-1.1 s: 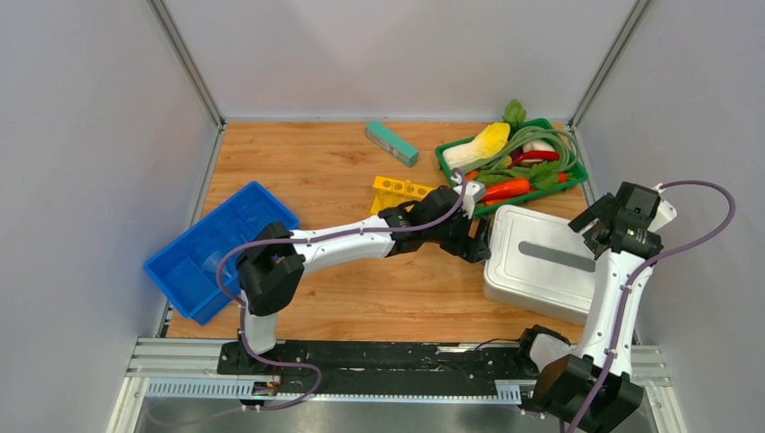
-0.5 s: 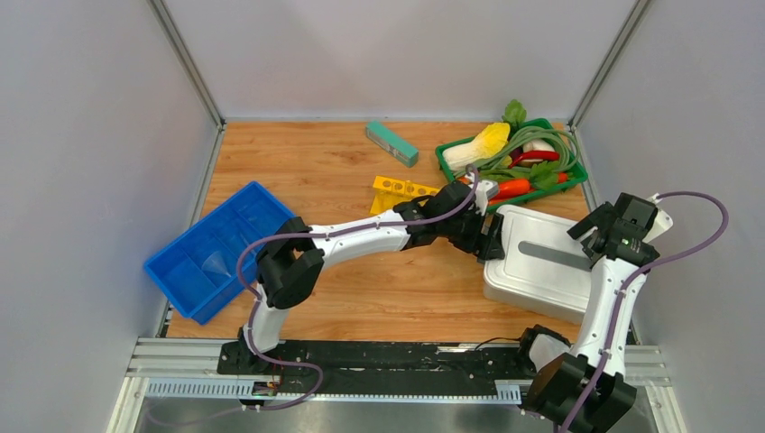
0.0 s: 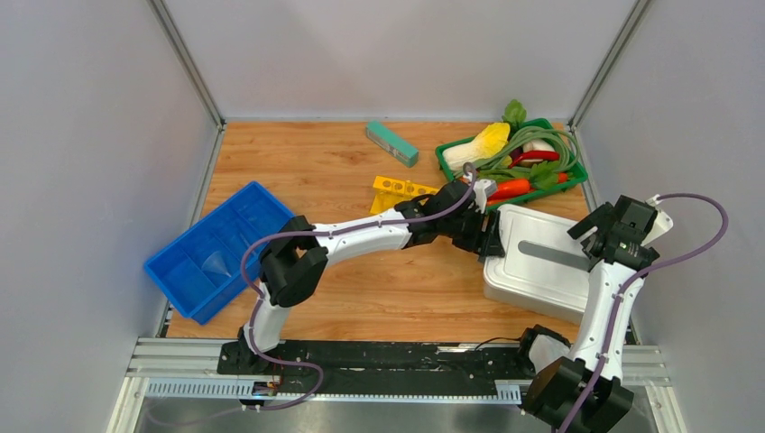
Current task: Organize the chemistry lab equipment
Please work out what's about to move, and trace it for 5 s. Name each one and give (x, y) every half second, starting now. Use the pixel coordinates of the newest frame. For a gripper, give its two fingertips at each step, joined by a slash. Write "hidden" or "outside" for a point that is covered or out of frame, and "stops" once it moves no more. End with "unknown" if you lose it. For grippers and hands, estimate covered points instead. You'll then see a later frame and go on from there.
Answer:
white lidded storage box: (549, 263) (547, 261) (547, 261) (547, 261) (547, 261) (547, 261) (543, 262) (539, 259) (535, 256) stops
robot's left gripper: (484, 247)/(503, 254) (488, 238)/(496, 242) (485, 242)/(502, 252) (481, 243)/(499, 254) (489, 238)/(504, 249) (498, 248)/(512, 259) (490, 241)/(504, 252) (481, 224)/(495, 236) (480, 233)/(493, 244) (479, 246)/(492, 256) (482, 248)/(494, 257)
robot's right gripper: (580, 237)/(608, 267) (580, 231)/(608, 262) (579, 228)/(607, 259) (581, 231)/(610, 262) (607, 237)/(633, 272) (610, 241)/(631, 278) (599, 234)/(620, 270) (593, 235)/(613, 270) (584, 228)/(602, 263) (602, 245)/(620, 283) (594, 245)/(609, 281)

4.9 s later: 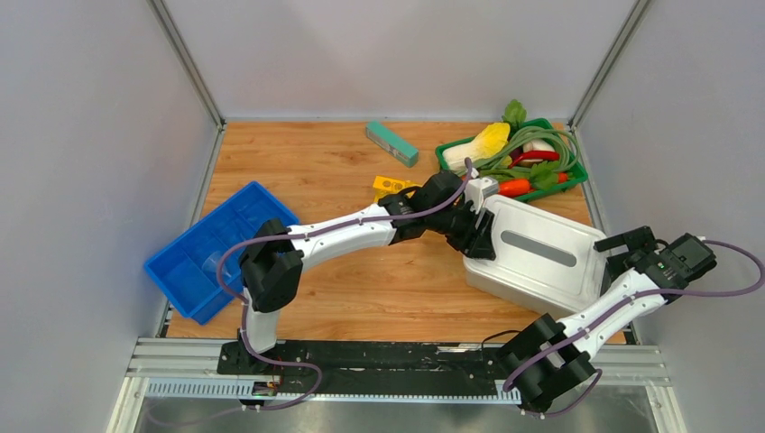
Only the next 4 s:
robot's left gripper: (482, 247)/(494, 256) (481, 247)/(493, 256) (479, 246)/(492, 255) (480, 246)/(492, 254) (480, 246)/(492, 254) (478, 243)/(491, 250) (485, 247)/(497, 255) (454, 204)/(468, 214) (337, 208)/(360, 224)
robot's right gripper: (597, 246)/(612, 282) (593, 238)/(605, 274) (589, 229)/(599, 263) (586, 236)/(598, 264) (590, 248)/(598, 263) (581, 242)/(593, 257) (585, 218)/(607, 248) (523, 204)/(556, 224) (469, 233)/(501, 234)

